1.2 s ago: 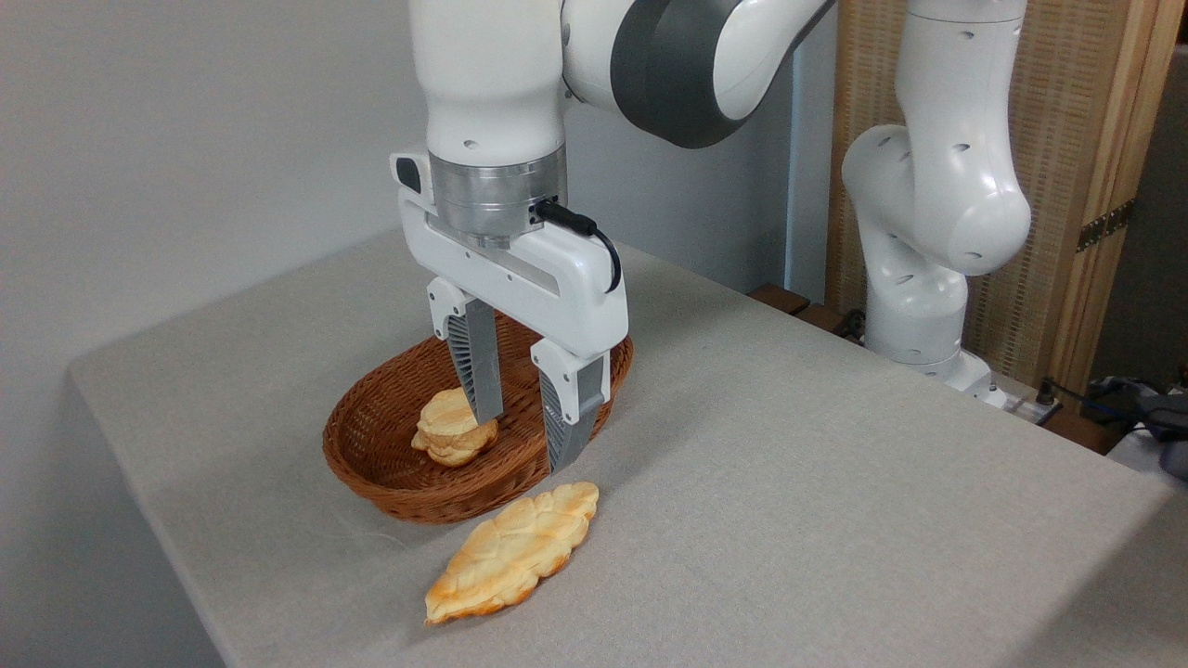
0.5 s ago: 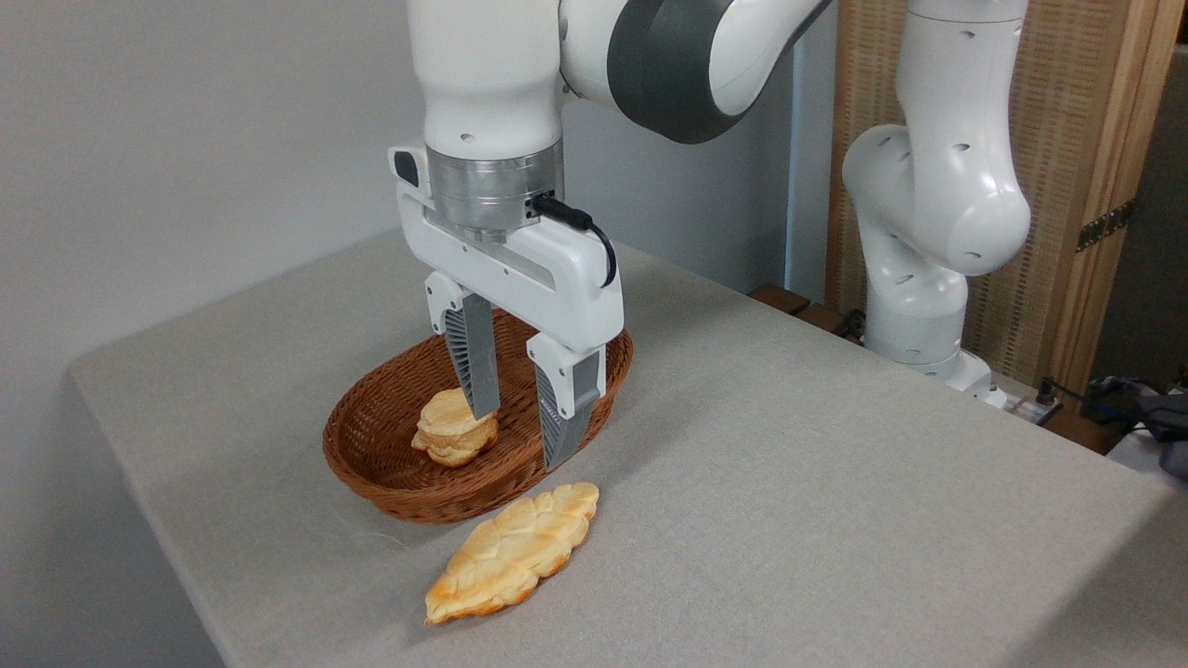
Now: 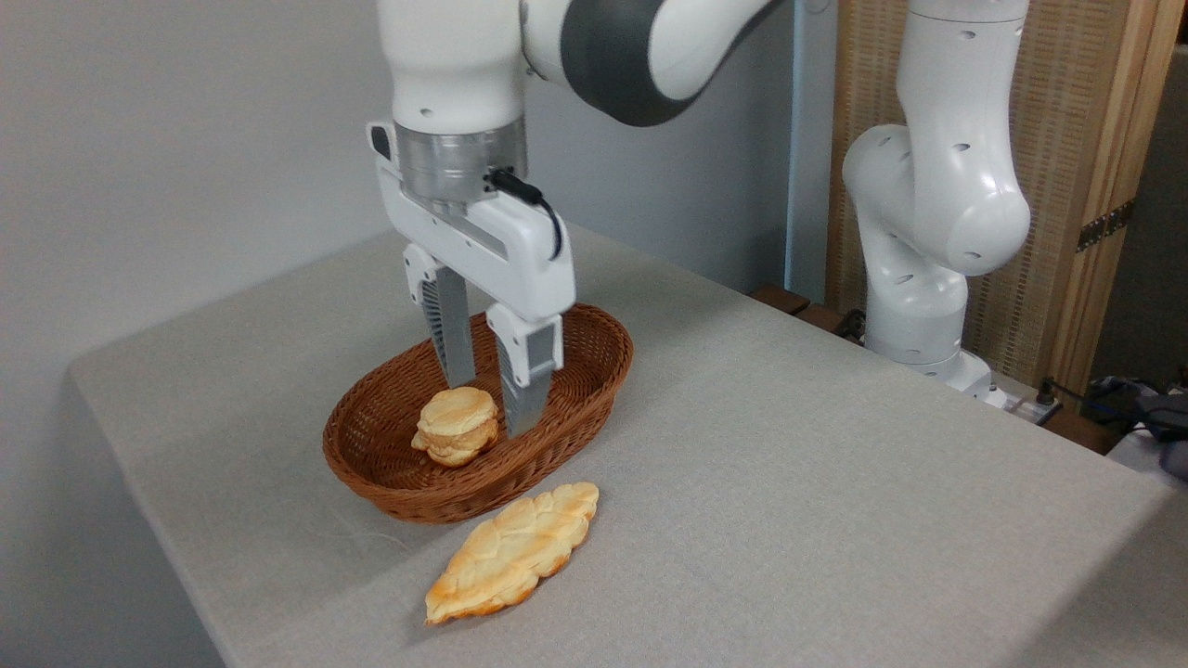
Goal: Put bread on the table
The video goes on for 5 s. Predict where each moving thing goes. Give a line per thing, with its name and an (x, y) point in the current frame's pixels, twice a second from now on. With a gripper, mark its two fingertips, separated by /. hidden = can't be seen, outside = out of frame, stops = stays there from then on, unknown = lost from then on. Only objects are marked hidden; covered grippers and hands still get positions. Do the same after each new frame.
robot gripper: (460, 384)/(520, 432) (441, 379)/(495, 426) (421, 373)/(470, 419) (425, 373)/(473, 419) (425, 372)/(473, 419) (425, 372)/(472, 418) (426, 375)/(472, 420) (427, 377)/(472, 422) (429, 390)/(474, 433) (435, 405)/(477, 446) (440, 413)/(477, 450)

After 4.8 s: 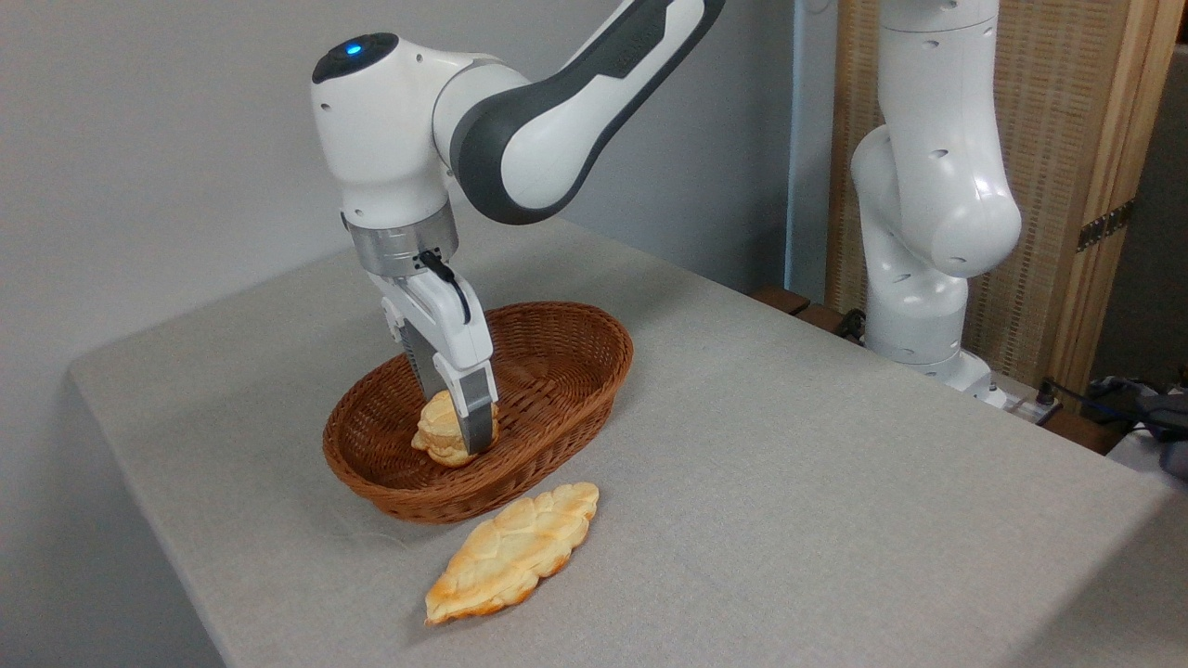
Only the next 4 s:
round golden bread roll: (457, 427) (457, 427) (455, 423) (457, 401) (527, 423) (620, 488) (631, 501) (642, 523) (657, 551)
robot gripper: (438, 412)/(479, 453) (442, 416)/(475, 445) (442, 408)/(470, 436) (444, 379)/(472, 408) (509, 395)/(549, 432) (595, 465)/(645, 499) (601, 480)/(656, 515) (556, 454)/(619, 493) (505, 421)/(575, 464)

